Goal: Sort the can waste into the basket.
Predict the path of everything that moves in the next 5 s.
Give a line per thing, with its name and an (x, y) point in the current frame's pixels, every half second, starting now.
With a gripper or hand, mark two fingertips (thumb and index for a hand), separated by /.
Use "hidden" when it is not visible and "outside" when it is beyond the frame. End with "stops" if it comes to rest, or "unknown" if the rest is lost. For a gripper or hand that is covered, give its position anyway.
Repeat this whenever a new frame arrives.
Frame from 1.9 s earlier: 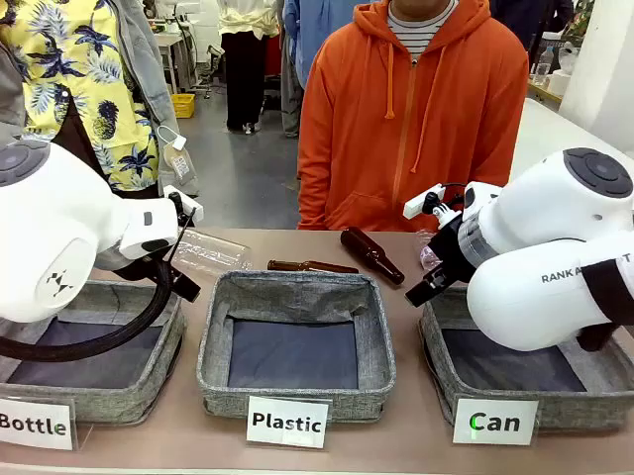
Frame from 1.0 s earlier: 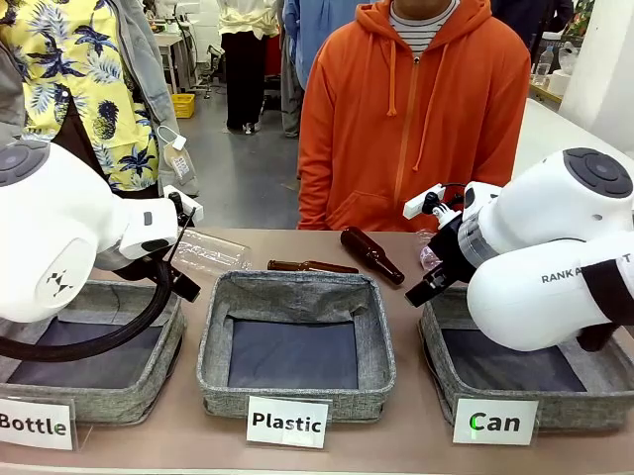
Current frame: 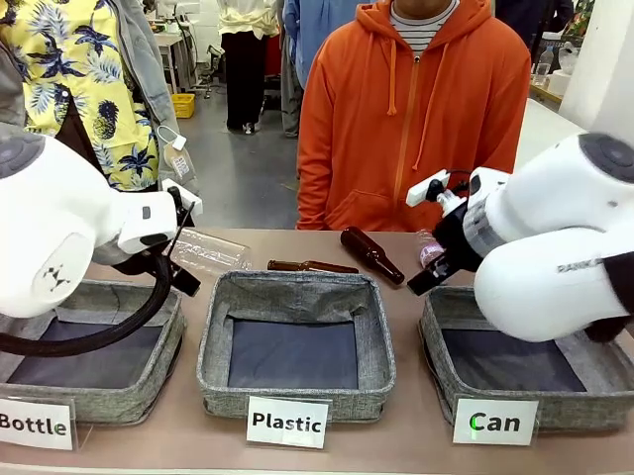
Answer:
brown glass bottle: (312, 270) (312, 270) (312, 270) (312, 270) (312, 270) (312, 270) (284, 245) (248, 215) (210, 200) (160, 252) (111, 304)
left gripper: (191, 291)/(184, 283) (169, 235)/(175, 224) (9, 190)/(11, 180) outside outside outside outside outside outside outside outside
right gripper: (414, 290)/(421, 281) (477, 229)/(473, 219) outside outside outside outside outside outside (614, 233)/(631, 228) (589, 233)/(617, 228) (564, 232)/(602, 228)
human hand on the left: outside outside (347, 198)/(343, 210) (337, 190)/(330, 202) (340, 243)/(320, 257) (325, 260)/(319, 272) (290, 233)/(282, 254) (252, 197)/(235, 230) (218, 175)/(194, 216) (199, 210)/(176, 239) (179, 244)/(157, 262)

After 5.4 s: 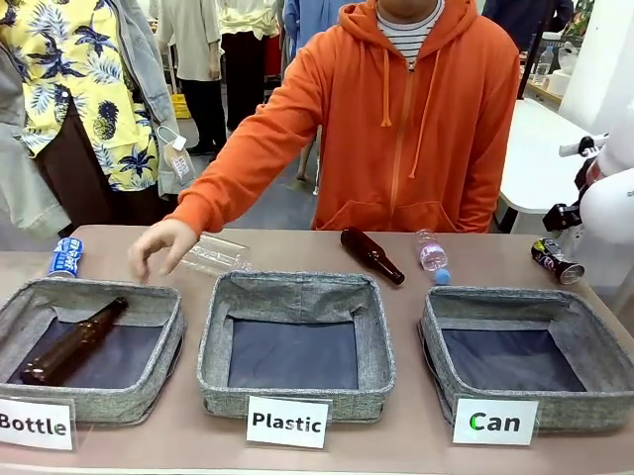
small plastic bottle with blue cap: (433, 255) (433, 255) (433, 255) (433, 255) (433, 255) (433, 255) (433, 255) (433, 255) (434, 255) (434, 255) (430, 237)
crushed black can: (557, 260) (557, 260) (557, 260) (557, 260) (557, 260) (557, 261) (557, 261) hidden (590, 210) (599, 244) (607, 264)
right gripper: (544, 232)/(590, 228) (540, 240)/(586, 236) (536, 246)/(582, 242) (532, 259)/(578, 251) (529, 267)/(575, 256) (535, 270)/(571, 257) (544, 269)/(567, 257) (594, 237)/(617, 227) (588, 223)/(604, 207) (584, 253)/(596, 232) (593, 275)/(603, 251)
human hand on the left: (163, 272)/(142, 280) (270, 197)/(262, 204) (337, 194)/(335, 203) outside outside outside outside outside outside outside outside
human hand on the right: outside outside outside outside outside outside outside (429, 194)/(432, 206) (415, 228)/(437, 243) (412, 247)/(442, 261) (414, 229)/(436, 247)

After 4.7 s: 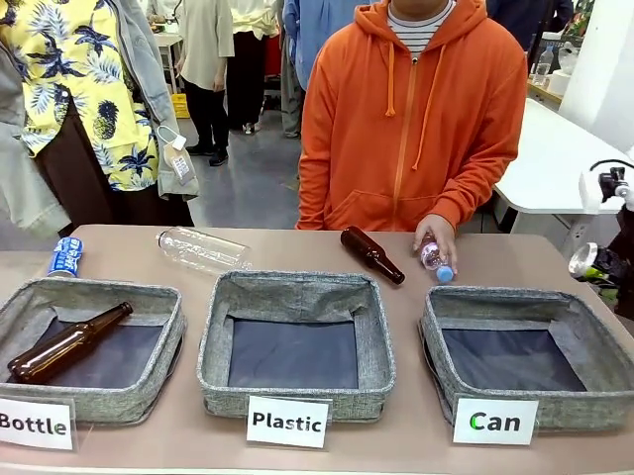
small plastic bottle with blue cap: (435, 254) (427, 225) (364, 265) (333, 308) (323, 351) (321, 373) stops
crushed black can: (604, 266) (608, 262) (559, 334) (527, 365) stops
right gripper: (588, 275)/(599, 252) (595, 274)/(605, 250) (591, 271)/(602, 290) (588, 265)/(597, 300) (594, 248)/(601, 259) (607, 229)/(619, 209) (610, 224)/(628, 206) (612, 221)/(632, 203) stops
human hand on the right: (415, 248)/(444, 260) (413, 217)/(431, 237) (349, 256)/(362, 281) (309, 287)/(321, 312) (313, 289)/(323, 310) (354, 264)/(361, 282) (402, 248)/(408, 263) (441, 235)/(446, 247) outside outside outside

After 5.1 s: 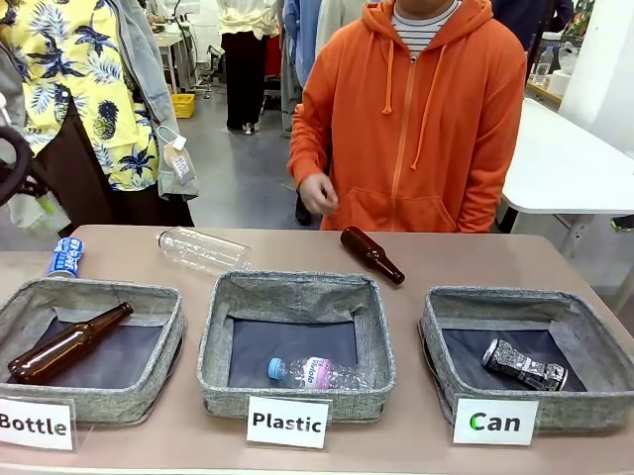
large clear plastic bottle: (204, 251) (204, 251) (204, 251) (202, 252) (209, 247) (240, 231) (274, 261) (291, 313) (293, 340) stops
blue Pocari Sweat can: (65, 258) (65, 258) (65, 258) (65, 258) (65, 258) (56, 250) (23, 209) (11, 235) (24, 267) (46, 272) (164, 262)
left gripper: (0, 220)/(52, 212) (0, 222)/(52, 212) (28, 236)/(79, 227) (37, 255)/(86, 246) (41, 267)/(87, 258) (41, 258)/(73, 254) (12, 214)/(41, 207) (6, 246)/(19, 225) (24, 284)/(24, 254) (49, 285)/(47, 256) (168, 275)/(166, 246)
human hand on the left: (336, 202)/(331, 211) (303, 182)/(295, 189) (262, 227)/(223, 243) (235, 243)/(207, 258) (235, 236)/(214, 251) (262, 216)/(244, 228) (301, 251)/(278, 270) (315, 267)/(286, 283) (318, 230)/(299, 241) (332, 194)/(327, 204) (346, 198)/(343, 207)

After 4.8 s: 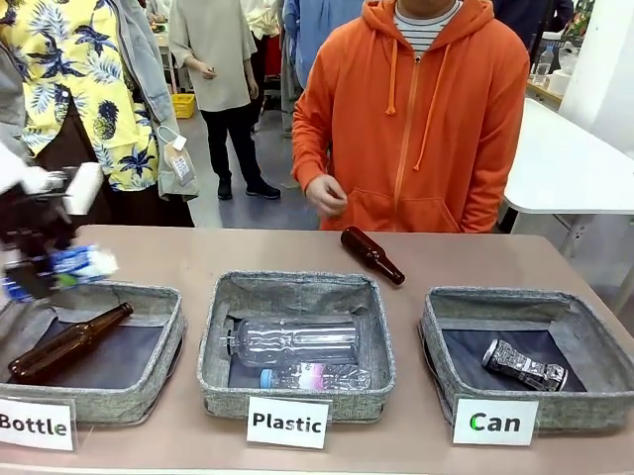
brown glass bottle: (371, 254) (371, 254) (371, 254) (371, 254) (371, 254) (371, 254) (371, 254) (371, 254) (371, 242) (323, 194) (205, 246)
blue Pocari Sweat can: (59, 272) (322, 246) (389, 284) (455, 322) (522, 360) stops
left gripper: (66, 283)/(63, 254) (321, 262)/(319, 234) (394, 283)/(395, 268) (466, 304)/(471, 302) (539, 326)/(547, 336) (508, 285)/(517, 288) (477, 243)/(487, 240) (243, 215)/(224, 172) (71, 253)/(34, 222) (38, 266)/(0, 237) outside
right gripper: outside outside outside outside outside outside outside (544, 205)/(557, 171) (515, 214)/(529, 178) (510, 214)/(524, 177) (510, 214)/(525, 176)
human hand on the left: (346, 198)/(343, 207) outside outside outside outside outside (384, 226)/(369, 247) (379, 240)/(371, 261) (377, 230)/(369, 250) (329, 179)/(319, 197) (223, 242)/(191, 247)

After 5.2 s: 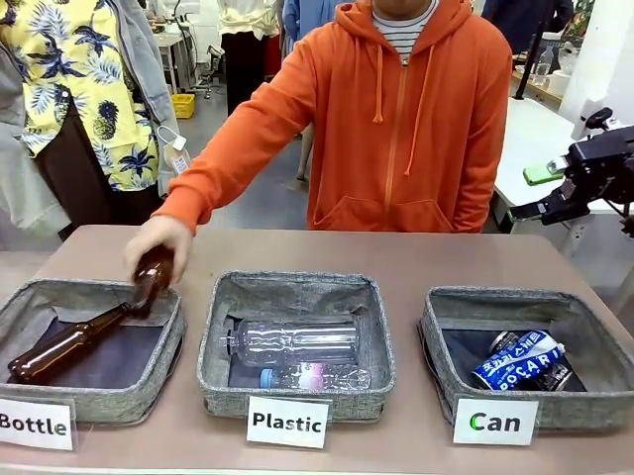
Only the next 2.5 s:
brown glass bottle: (152, 277) (140, 305) (129, 334) (127, 339) stops
left gripper: outside outside outside (37, 216)/(36, 189) (40, 229)/(35, 207) (39, 227)/(35, 204)
human hand on the left: (175, 279)/(133, 278) (186, 266)/(151, 269) (196, 254)/(170, 259) (299, 183)/(289, 193) (348, 197)/(346, 205) outside

